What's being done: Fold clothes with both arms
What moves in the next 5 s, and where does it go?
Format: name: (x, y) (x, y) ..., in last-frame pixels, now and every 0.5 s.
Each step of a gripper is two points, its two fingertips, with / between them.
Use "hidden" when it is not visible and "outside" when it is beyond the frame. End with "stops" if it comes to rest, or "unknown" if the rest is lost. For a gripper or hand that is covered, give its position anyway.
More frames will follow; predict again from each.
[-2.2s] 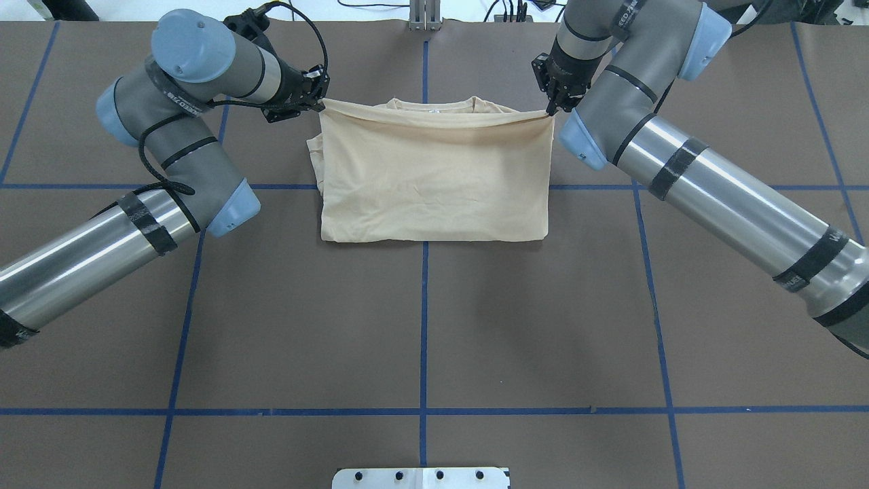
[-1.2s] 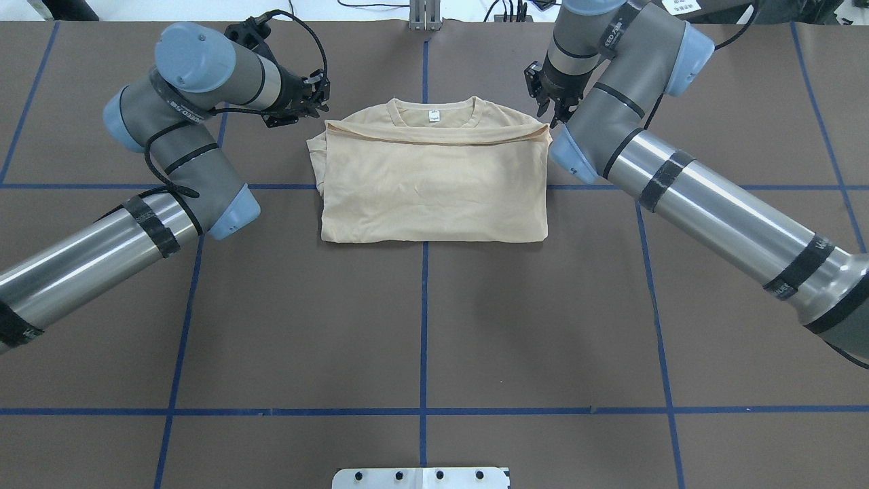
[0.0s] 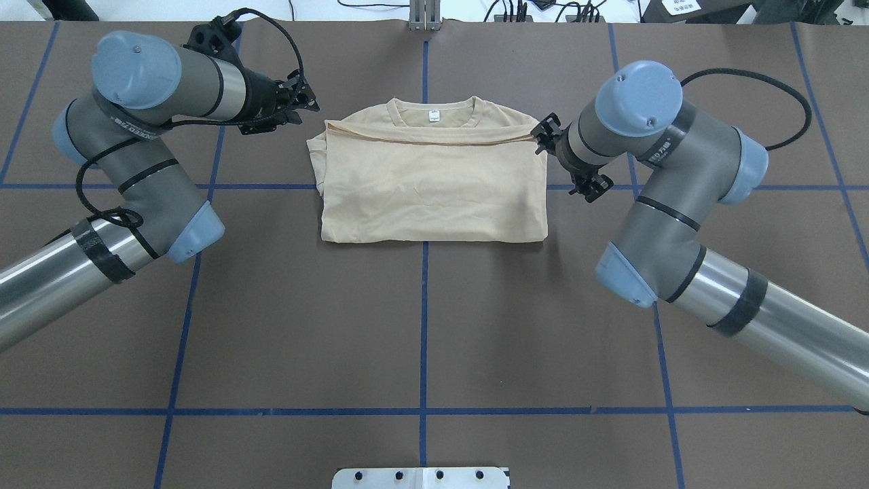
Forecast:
beige T-shirt: (433, 174) (433, 174) (433, 174) (433, 174) (433, 174) (433, 174) (433, 174) (433, 174) (433, 174) (441, 186) (458, 237)
robot's left gripper: (301, 118)/(317, 106) (301, 118)/(317, 106) (298, 121)/(314, 109) (295, 123)/(312, 111) (295, 123)/(312, 111) (295, 124)/(312, 113) (296, 124)/(312, 113) (295, 125)/(311, 113) (296, 126)/(312, 114) (292, 147)/(308, 136) (297, 162)/(314, 151)
robot's right gripper: (541, 153)/(572, 189) (542, 202)/(569, 241) (532, 228)/(557, 265) (531, 225)/(554, 259) (530, 222)/(551, 255) (531, 222)/(552, 254) (533, 225)/(549, 251) (537, 235)/(538, 238) (537, 234)/(538, 234) (546, 250)/(547, 251) (530, 324)/(531, 325)

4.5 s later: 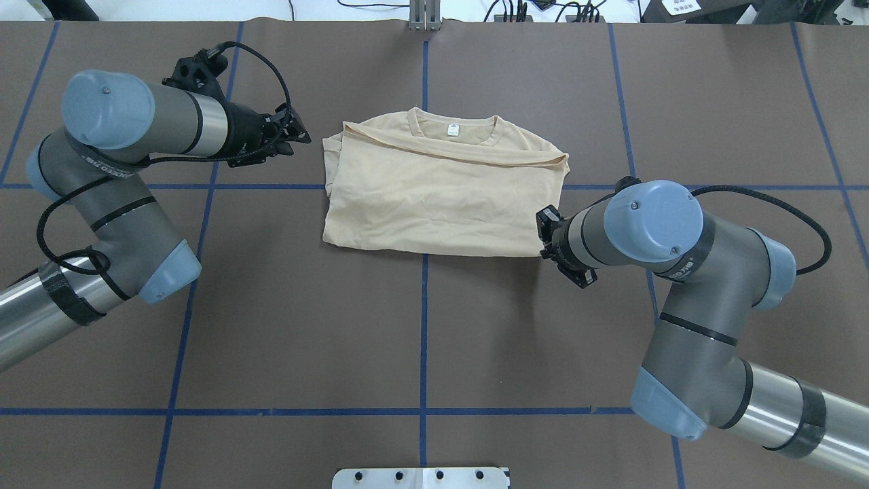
beige T-shirt: (441, 187) (459, 242) (470, 298) (471, 310) (471, 310) (471, 310) (471, 310) (471, 310) (471, 310) (471, 310) (460, 302)
robot's left gripper: (292, 148)/(308, 137) (298, 163)/(315, 152) (304, 176)/(321, 165) (309, 214)/(328, 203) (320, 262)/(339, 253) (326, 277)/(345, 269) (327, 276)/(347, 269) (328, 275)/(348, 269) (332, 275)/(349, 270) (341, 271)/(341, 271) (332, 245)/(333, 245)
robot's right gripper: (546, 253)/(546, 254) (528, 334)/(528, 334) (509, 429)/(510, 430) (504, 401)/(531, 435) (514, 308)/(556, 361) (519, 275)/(560, 325) stops

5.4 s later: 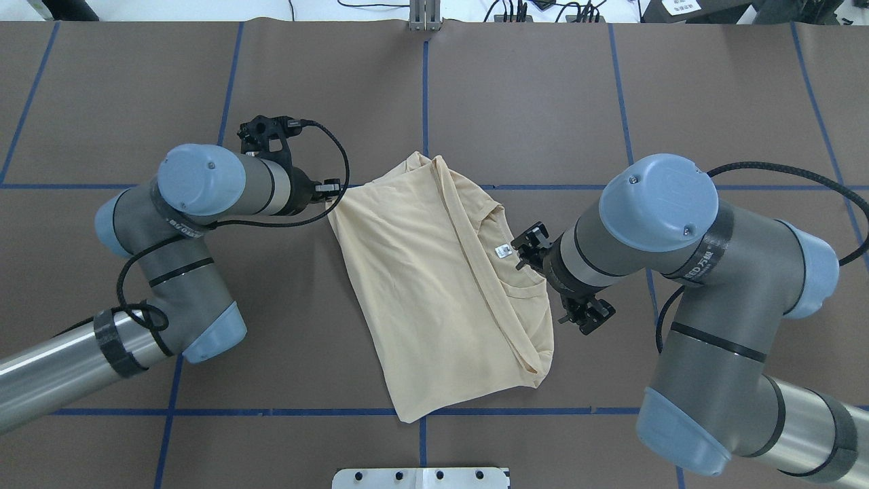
beige T-shirt: (443, 285) (418, 254) stops
robot's left gripper: (328, 197)/(329, 197) (351, 133)/(352, 133) (341, 111)/(360, 109) (296, 115)/(316, 114) (247, 133)/(268, 134) (238, 138)/(260, 139) stops
robot's right gripper: (523, 268)/(562, 316) (519, 259)/(557, 307) (499, 244)/(536, 292) (459, 255)/(502, 296) (439, 322)/(494, 326) (438, 339)/(467, 328) (432, 353)/(455, 341) (442, 357)/(462, 345) (454, 357)/(456, 356) (468, 358)/(468, 358) (493, 365)/(494, 365)

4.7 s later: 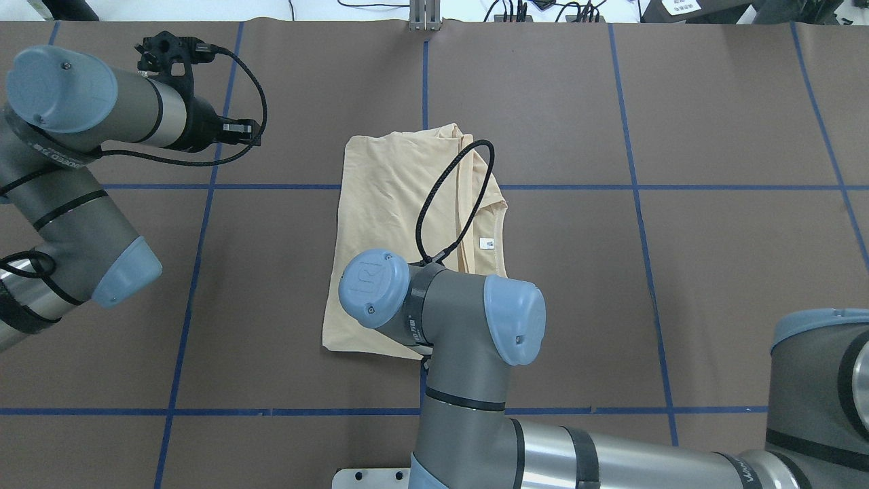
robot's right gripper: (482, 361)/(482, 361) (493, 365)/(494, 365) (488, 362)/(495, 360) (476, 348)/(500, 344) (446, 316)/(477, 336) (463, 300)/(481, 332) (474, 307)/(486, 347) (470, 324)/(484, 368) stops

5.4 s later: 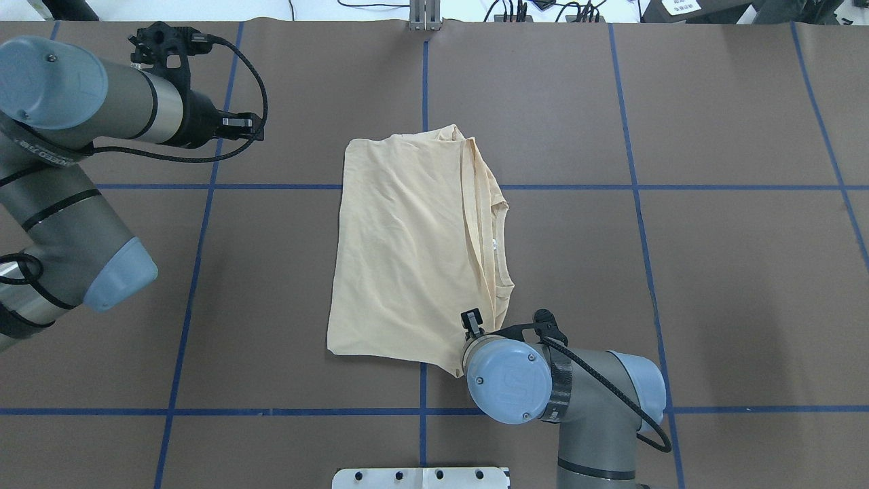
robot's left gripper: (238, 133)/(262, 134) (237, 133)/(262, 134) (237, 134)/(261, 134) (237, 134)/(262, 134) (255, 147)/(281, 141) (297, 215)/(322, 200) (326, 292)/(346, 273) (328, 346)/(347, 325) (333, 376)/(351, 355) stops
robot's right gripper: (473, 334)/(485, 369) (477, 350)/(478, 352) (472, 342)/(473, 344) (473, 337)/(473, 339) (483, 340)/(484, 342) (488, 350)/(489, 352) stops

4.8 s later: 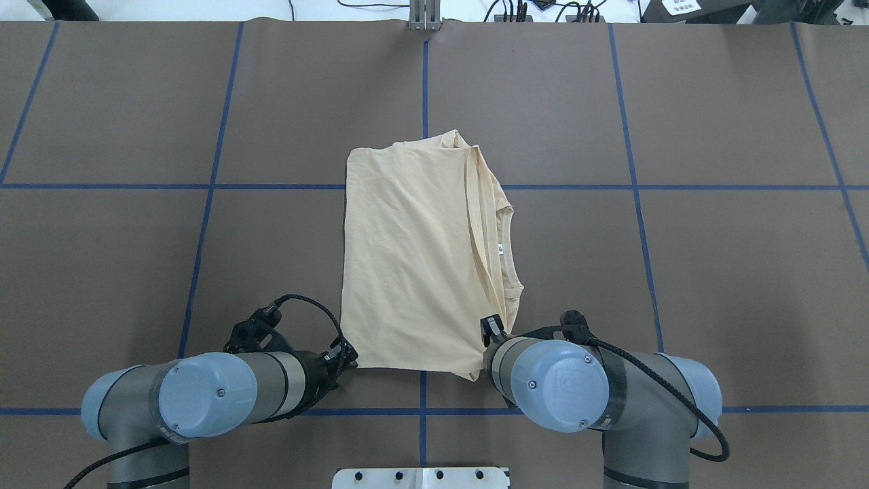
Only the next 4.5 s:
beige T-shirt: (425, 258) (425, 258) (425, 258) (426, 260) (428, 265) (428, 276) (425, 244) (425, 232) (424, 224) (425, 218)
robot's left gripper: (336, 380)/(354, 361) (338, 377)/(355, 357) (342, 375)/(357, 359) (354, 364)/(354, 364) (358, 366)/(358, 366) (346, 354)/(346, 354) (334, 248)/(334, 248) (342, 197)/(342, 197) (348, 170)/(348, 170) (350, 159)/(352, 158)
robot's right gripper: (491, 355)/(492, 357) (491, 355)/(492, 357) (491, 355)/(492, 357) (491, 355)/(491, 357) (495, 358)/(496, 360) (504, 346)/(505, 349) (498, 256)/(499, 259) (482, 199)/(482, 201) (481, 176)/(482, 178) (478, 156)/(482, 164)

